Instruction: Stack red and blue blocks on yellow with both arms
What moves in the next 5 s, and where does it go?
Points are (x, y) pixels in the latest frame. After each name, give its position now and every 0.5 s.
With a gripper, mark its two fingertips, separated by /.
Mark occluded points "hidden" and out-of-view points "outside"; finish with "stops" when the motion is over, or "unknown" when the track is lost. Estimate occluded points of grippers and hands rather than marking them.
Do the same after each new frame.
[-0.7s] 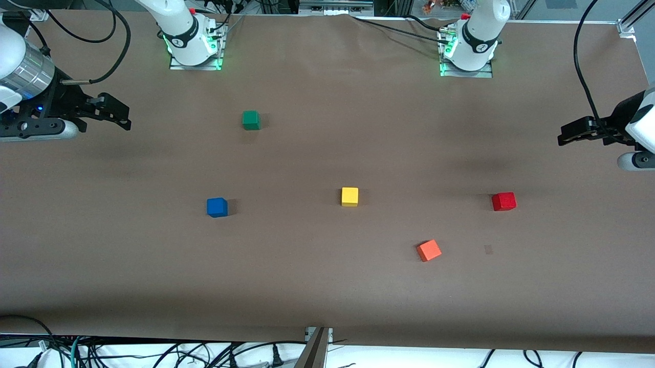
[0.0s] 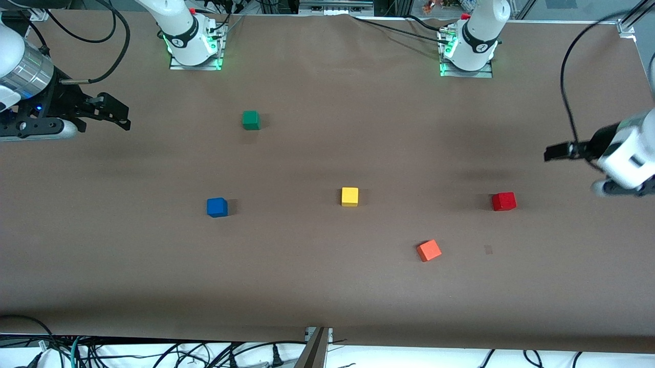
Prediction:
blue block: (217, 208) (217, 208) (217, 208) (217, 208) (217, 208) (216, 208) (215, 208) (214, 208) (217, 208) (227, 205) (245, 200)
robot's left gripper: (546, 158)/(584, 157) (523, 205)/(555, 203) (507, 212)/(535, 210) (495, 205)/(519, 203) (498, 205)/(514, 204) (466, 212)/(484, 212) (375, 199)/(392, 195) (347, 192)/(364, 190) (341, 192)/(357, 190) (342, 193)/(358, 191) (352, 204)/(381, 199)
robot's right gripper: (87, 129)/(127, 127) (87, 129)/(127, 128) (91, 134)/(131, 132) (117, 164)/(153, 161) (148, 200)/(179, 195) (184, 211)/(212, 206) (197, 213)/(222, 208) (205, 211)/(220, 209) (203, 212)/(219, 209) (221, 207)/(238, 206) (226, 205)/(243, 205)

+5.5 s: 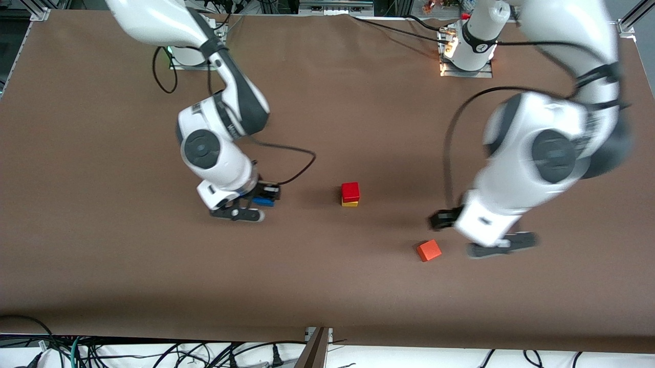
blue block: (263, 196) (305, 188) hidden (350, 185) stops
robot's left gripper: (438, 226)/(474, 219) (546, 209)/(585, 200) (558, 178)/(597, 172) (550, 157)/(589, 152) stops
robot's right gripper: (256, 197)/(273, 199) (320, 183)/(337, 187) (338, 185)/(355, 188) (341, 185)/(359, 186) (344, 190)/(361, 191) (343, 191)/(361, 191) (341, 189)/(358, 190) (338, 189)/(361, 190) (323, 191)/(354, 193) (248, 182)/(284, 187) (155, 155)/(193, 154)

